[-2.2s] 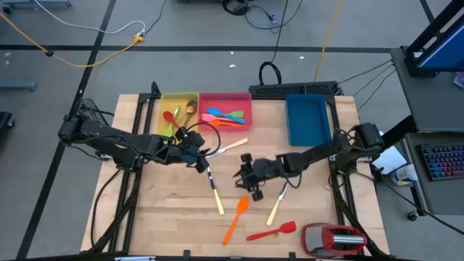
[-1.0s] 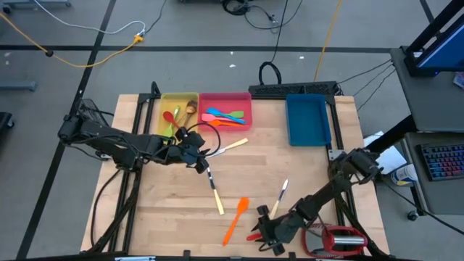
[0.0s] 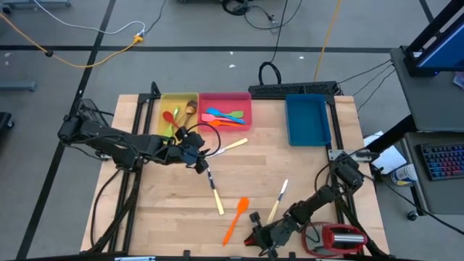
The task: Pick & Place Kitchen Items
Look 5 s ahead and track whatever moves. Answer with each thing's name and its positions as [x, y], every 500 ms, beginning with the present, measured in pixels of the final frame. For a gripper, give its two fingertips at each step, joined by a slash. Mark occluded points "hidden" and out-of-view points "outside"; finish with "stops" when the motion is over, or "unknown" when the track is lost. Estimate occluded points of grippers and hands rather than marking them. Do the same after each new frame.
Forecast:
red spatula: [270, 231] [271, 211] hidden hidden hidden hidden hidden hidden hidden [244, 158] [237, 136]
robot's left gripper: [206, 141]/[210, 149] [206, 141]/[210, 149] [206, 141]/[210, 149] [206, 141]/[210, 149] [212, 152]/[215, 160] [237, 173]/[238, 182] [245, 177]/[245, 185] [247, 180]/[247, 187] [247, 181]/[247, 183] [248, 170]/[248, 171] [234, 128]/[235, 129]
robot's right gripper: [250, 238]/[249, 236] [250, 226]/[249, 224] [240, 192]/[240, 191] [243, 183]/[243, 183] [239, 183]/[239, 183] [237, 182]/[237, 182] [235, 182]/[235, 182] [234, 180]/[234, 180] [233, 180]/[233, 179] [239, 172]/[238, 167] [247, 165]/[247, 157]

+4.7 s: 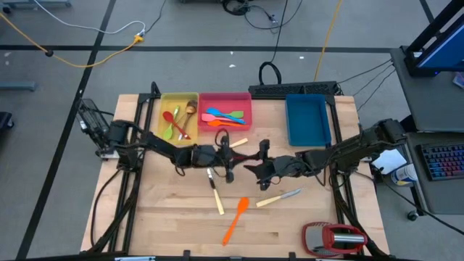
red spatula: [244, 158] [232, 121] [229, 116] [230, 114] [228, 109] stops
robot's left gripper: [248, 157]/[248, 158] [226, 116]/[226, 117] [224, 113]/[225, 114] [226, 112]/[227, 113] [218, 104]/[221, 107] [212, 100]/[217, 104] [213, 98]/[220, 105] [234, 108]/[238, 116] [246, 143]/[247, 154] [238, 181]/[240, 191] [234, 196]/[236, 204]
robot's right gripper: [244, 166]/[244, 158] [247, 165]/[247, 157] [247, 165]/[247, 157] [247, 165]/[247, 158] [247, 165]/[247, 158] [247, 165]/[247, 158] [247, 165]/[247, 158] [247, 175]/[246, 167] [248, 183]/[246, 174] [245, 194]/[241, 185] [246, 212]/[239, 205]

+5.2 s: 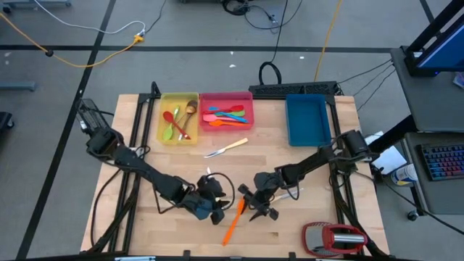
robot's left gripper: [227, 195]/[230, 202] [226, 197]/[229, 204] [225, 201]/[228, 207] [225, 201]/[228, 208] [224, 216]/[227, 223] [224, 228]/[226, 238] [224, 225]/[226, 236] [228, 225]/[229, 233] [228, 224]/[230, 232] [232, 219]/[233, 227] [236, 214]/[237, 222]
robot's right gripper: [248, 221]/[241, 215] [240, 227]/[233, 221] [240, 226]/[234, 218] [238, 218]/[233, 212] [235, 214]/[235, 213] [237, 219]/[237, 219] [236, 223]/[235, 221] [234, 222]/[230, 219] [233, 223]/[229, 220] [237, 221]/[233, 218] [233, 216]/[229, 212]

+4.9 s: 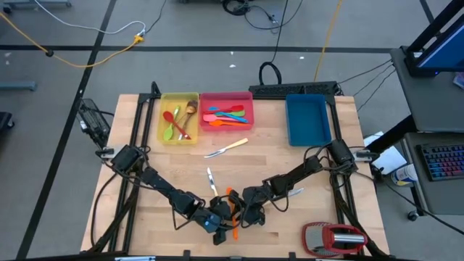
orange spatula: [233, 212] [233, 212] [236, 211] [239, 210] [239, 206] [231, 178] [235, 128] [238, 121] [241, 115] hidden hidden
robot's left gripper: [235, 214]/[237, 222] [236, 217]/[239, 223] [240, 219]/[242, 226] [240, 222]/[242, 229] [237, 223]/[238, 231] [230, 215]/[229, 225] [226, 202]/[227, 212] [228, 187]/[231, 196] [225, 179]/[228, 188] stops
robot's right gripper: [233, 216]/[229, 212] [234, 216]/[230, 213] [233, 216]/[230, 213] [231, 215]/[231, 215] [227, 210]/[227, 210] [222, 179]/[222, 179] [227, 123]/[227, 123] [228, 105]/[228, 105] [230, 101]/[230, 101] [227, 101]/[227, 100] [227, 99]/[230, 94]

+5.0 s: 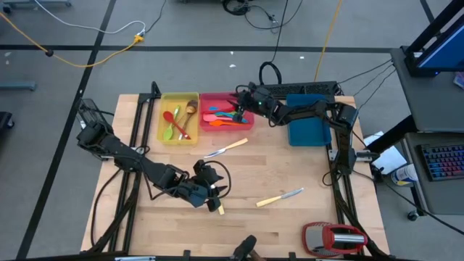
orange spatula: hidden hidden hidden hidden [243, 120] [243, 119] [243, 119] [241, 118] [238, 116] stops
robot's left gripper: [224, 177]/[228, 186] [224, 178]/[227, 186] [224, 178]/[227, 186] [224, 178]/[227, 186] [225, 172]/[229, 180] [225, 151]/[230, 158] [243, 146]/[244, 149] [246, 133]/[246, 133] [233, 124]/[233, 124] [233, 121]/[233, 121] [235, 126]/[235, 126]
robot's right gripper: [227, 99]/[230, 94] [235, 99]/[237, 96] [239, 97]/[241, 94] [231, 91]/[236, 85] [226, 93]/[229, 85] [251, 128]/[252, 121] [262, 150]/[262, 150] [268, 155]/[268, 155] [268, 165]/[268, 164] [272, 187]/[271, 181] [268, 201]/[267, 194]

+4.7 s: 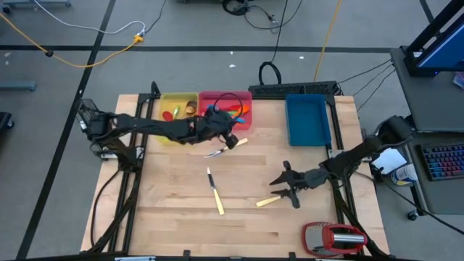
knife with cream handle: [278, 198] [278, 198] [278, 198] [278, 198] [278, 198] [278, 198] [278, 198] [278, 198] [278, 194] [282, 178] [285, 162]
robot's left gripper: [236, 122]/[236, 122] [232, 129]/[232, 129] [226, 121]/[226, 121] [221, 114]/[221, 114] [224, 122]/[224, 123] [219, 116]/[219, 116] [226, 126]/[226, 126] [229, 138]/[229, 139] [229, 143]/[229, 144] stops
robot's right gripper: [271, 193]/[269, 186] [266, 205]/[265, 198] [266, 205]/[264, 198] [266, 205]/[264, 198] [265, 205]/[264, 198] [267, 208]/[265, 201] [265, 205]/[264, 197] [262, 206]/[261, 198] [262, 203]/[261, 200] [262, 203]/[261, 199] [266, 172]/[266, 168]

